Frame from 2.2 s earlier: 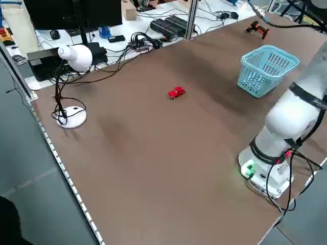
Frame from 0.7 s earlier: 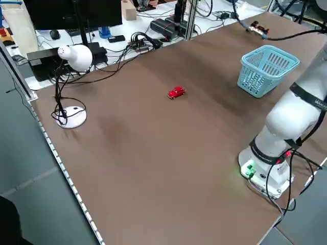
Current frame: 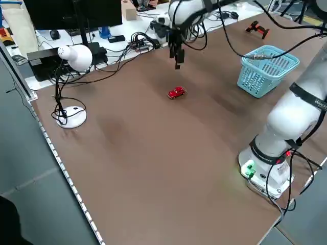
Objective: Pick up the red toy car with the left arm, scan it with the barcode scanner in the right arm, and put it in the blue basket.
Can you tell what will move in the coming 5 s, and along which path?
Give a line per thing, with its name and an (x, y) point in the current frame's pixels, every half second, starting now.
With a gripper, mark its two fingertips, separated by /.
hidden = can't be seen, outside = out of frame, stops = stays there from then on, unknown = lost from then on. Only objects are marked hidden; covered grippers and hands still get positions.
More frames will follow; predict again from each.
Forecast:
red toy car: (176, 92) (176, 93) (176, 93) (176, 93) (176, 93) (176, 92) (176, 91) (180, 81) (190, 59) (206, 47) (224, 37)
black and orange barcode scanner: (258, 30) (258, 30) (258, 30) (258, 30) (258, 30) (258, 30) (258, 30) (258, 30) (258, 30) (260, 24) (263, 18)
black robot gripper: (172, 58)/(178, 69) (171, 75)/(180, 84) (171, 84)/(180, 92) (171, 87)/(180, 95) (171, 88)/(180, 95) (172, 88)/(179, 94) (173, 88)/(179, 93) (178, 79)/(182, 83) (188, 57)/(193, 61) (204, 44)/(209, 49) (222, 35)/(227, 39)

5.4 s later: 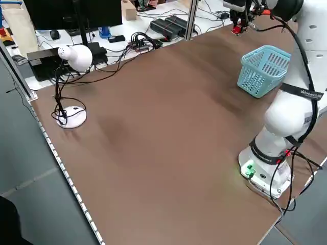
red toy car: (239, 29) (241, 30) (243, 30) (246, 30) (248, 30) (248, 30) (248, 30) (256, 29) (264, 42) (272, 56) (273, 64)
black and orange barcode scanner: (266, 13) hidden hidden hidden hidden hidden hidden hidden hidden (261, 21) (260, 24)
black robot gripper: (236, 27)/(242, 31) (238, 28)/(244, 32) (240, 28)/(246, 32) (243, 28)/(249, 32) (245, 28)/(251, 32) (245, 28)/(251, 32) (245, 28)/(251, 32) (253, 27)/(260, 31) (261, 40)/(268, 45) (268, 54)/(275, 58) (270, 62)/(277, 66)

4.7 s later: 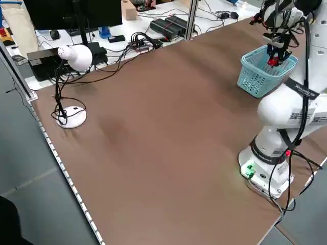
red toy car: (275, 61) (272, 66) (269, 69) (268, 72) (266, 75) (264, 78) stops
black and orange barcode scanner: (261, 21) (259, 26) (259, 29) (259, 30) stops
black robot gripper: (271, 59)/(278, 63) (269, 64)/(276, 68) (267, 67)/(273, 71) (266, 69)/(272, 73) (264, 72)/(271, 75) (263, 72)/(271, 76) (264, 67)/(273, 72) (266, 58)/(273, 63) (252, 34)/(262, 41) outside outside

